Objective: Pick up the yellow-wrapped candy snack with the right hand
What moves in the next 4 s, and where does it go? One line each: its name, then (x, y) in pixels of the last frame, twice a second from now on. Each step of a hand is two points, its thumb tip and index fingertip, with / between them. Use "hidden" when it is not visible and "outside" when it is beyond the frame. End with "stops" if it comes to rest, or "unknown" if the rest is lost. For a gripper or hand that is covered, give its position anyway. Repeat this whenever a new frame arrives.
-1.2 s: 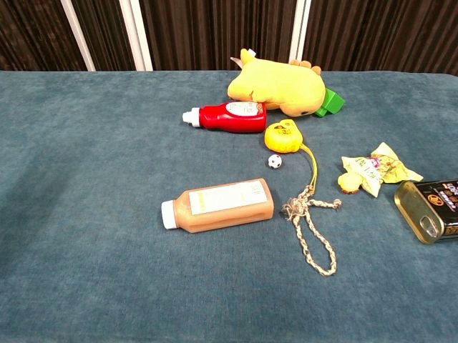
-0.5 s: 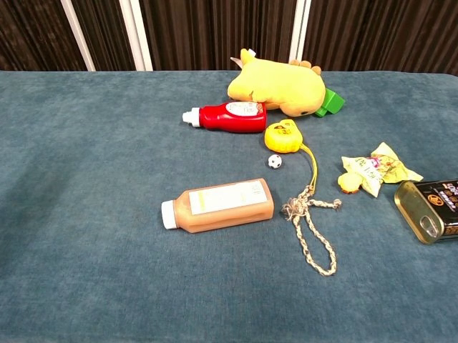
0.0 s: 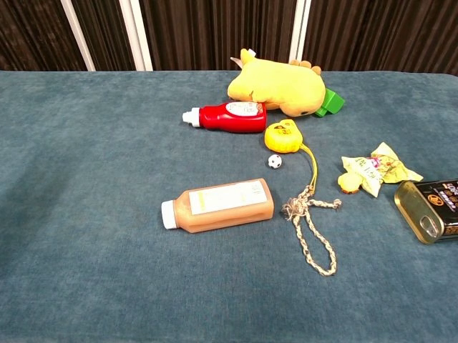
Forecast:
yellow-wrapped candy snack: (379, 169) (379, 169) (379, 169) (379, 169) (381, 168) (383, 163) (381, 141) (381, 72) (401, 17)
right robot hand: outside outside (395, 189)/(350, 121) (368, 196)/(329, 138) (375, 189)/(346, 146) (379, 177)/(360, 147) (375, 152)/(359, 121) (376, 82)/(364, 38) outside

